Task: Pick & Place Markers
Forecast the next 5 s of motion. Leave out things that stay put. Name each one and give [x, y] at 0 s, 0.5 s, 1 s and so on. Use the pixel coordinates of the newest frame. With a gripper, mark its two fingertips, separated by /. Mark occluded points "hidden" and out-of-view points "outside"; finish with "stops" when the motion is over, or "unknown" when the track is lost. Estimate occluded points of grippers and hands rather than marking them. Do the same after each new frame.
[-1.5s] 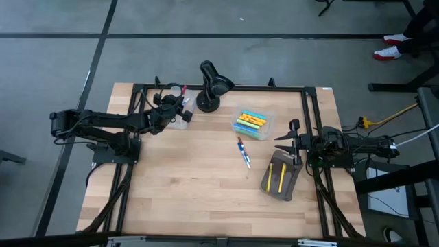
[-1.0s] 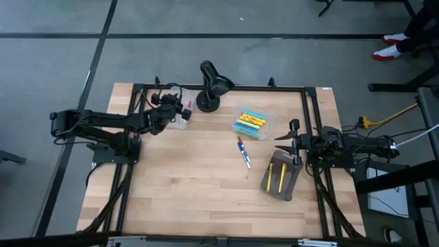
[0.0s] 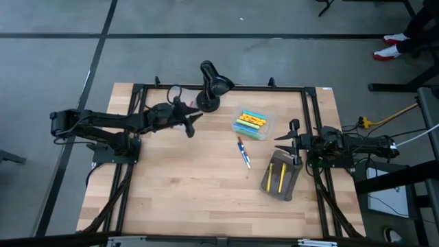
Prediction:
robot's left gripper: [201, 110]/[203, 114] [206, 126]/[207, 130] [196, 129]/[196, 133] [196, 130]/[196, 134] [196, 126]/[196, 130] [196, 125]/[196, 129] stops
robot's right gripper: [275, 146]/[275, 140] [275, 146]/[275, 140] [275, 146]/[275, 140] [275, 145]/[275, 139] [284, 135]/[283, 130] [291, 127]/[290, 121] [270, 128]/[269, 121] [251, 130]/[252, 124] [236, 136]/[239, 131] [242, 145]/[246, 142] [243, 150]/[247, 146]

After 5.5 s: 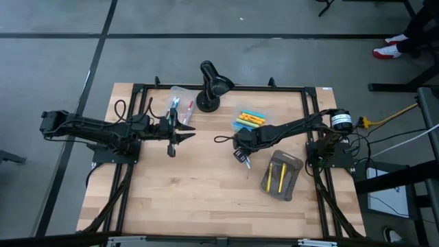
blue marker: [244, 156] [248, 152] [247, 153] [247, 153] [246, 153] [245, 155] [242, 159] [239, 162] [237, 165] [235, 171] [233, 176]
robot's right gripper: [243, 149]/[246, 145] [241, 151]/[244, 148] [241, 152]/[244, 148] [241, 152]/[244, 149] [239, 151]/[244, 145] [237, 148]/[242, 141] [240, 152]/[245, 144] [240, 152]/[245, 145] [240, 154]/[243, 149] [241, 151]/[241, 150] [234, 151]/[234, 151]

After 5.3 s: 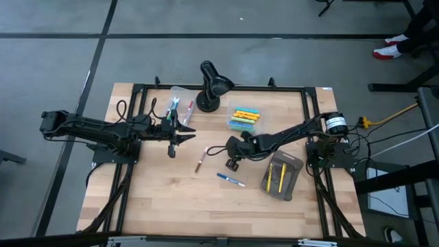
blue marker: [231, 180] [228, 191] [225, 201] [224, 213] [224, 225] [224, 234] stops
brown-capped marker: [202, 160] hidden hidden hidden hidden [169, 132] stops
robot's left gripper: [196, 131]/[196, 135] [196, 131]/[196, 135] [196, 131]/[196, 136] [196, 131]/[196, 136] [194, 138]/[194, 142] [191, 146]/[191, 150] stops
robot's right gripper: [230, 151]/[230, 151] [222, 155]/[222, 154] [221, 165]/[222, 159] [219, 178]/[219, 168] [218, 177]/[218, 167] [220, 177]/[221, 167] [228, 195]/[226, 185] [234, 214]/[232, 202] [230, 234]/[228, 222] [231, 239]/[230, 227] [235, 239]/[233, 227]

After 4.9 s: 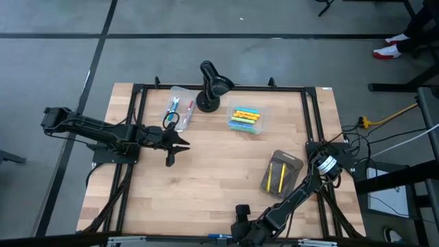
blue marker: [224, 236] [224, 236] [217, 229] [199, 222] [180, 228] [161, 232] [151, 233] [148, 233] stops
robot's left gripper: [190, 144]/[190, 148] [190, 144]/[190, 148] [190, 144]/[190, 148] [190, 144]/[190, 148] [180, 168]/[179, 172] [151, 197]/[151, 199] [142, 197]/[142, 200] [142, 198]/[143, 200] [148, 196]/[148, 198] [152, 201]/[153, 202] [167, 191]/[168, 191]
robot's right gripper: [234, 240]/[232, 228] [234, 237]/[232, 226] [229, 224]/[227, 214] [225, 218]/[224, 208] [222, 216]/[220, 205] [218, 209]/[218, 198] [218, 207]/[217, 196] [219, 209]/[217, 198] [235, 201]/[234, 191] [255, 189]/[253, 181] [271, 178]/[269, 169]

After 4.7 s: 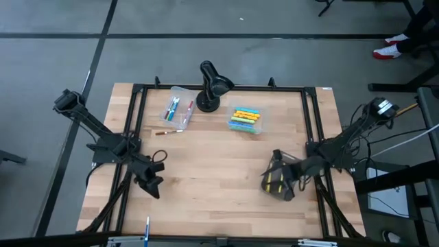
robot's left gripper: [157, 198]/[159, 198] [171, 187]/[173, 187] [172, 185]/[174, 185] [174, 182]/[176, 182] [171, 188]/[172, 188] [166, 195]/[167, 196] [165, 197]/[166, 198] [158, 198]/[160, 201] [146, 219]/[148, 222] [142, 222]/[146, 226] [141, 233]/[149, 237]
robot's right gripper: [263, 184]/[260, 176] [275, 174]/[273, 166] [273, 162]/[271, 154] [269, 150]/[269, 143] stops

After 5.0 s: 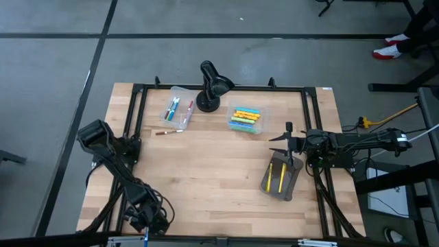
blue marker: [147, 233] [147, 233] [147, 233] [147, 233] [147, 233] [151, 233] [172, 221] [190, 188] hidden hidden hidden
robot's left gripper: [141, 233]/[149, 237] [141, 233]/[150, 236] [141, 229]/[150, 232] [143, 233]/[151, 236] [144, 234]/[148, 236] [150, 233]/[151, 234] [174, 221]/[175, 222] [197, 195]/[198, 196] [196, 134]/[197, 135] [175, 103]/[176, 103] [173, 102]/[176, 103]

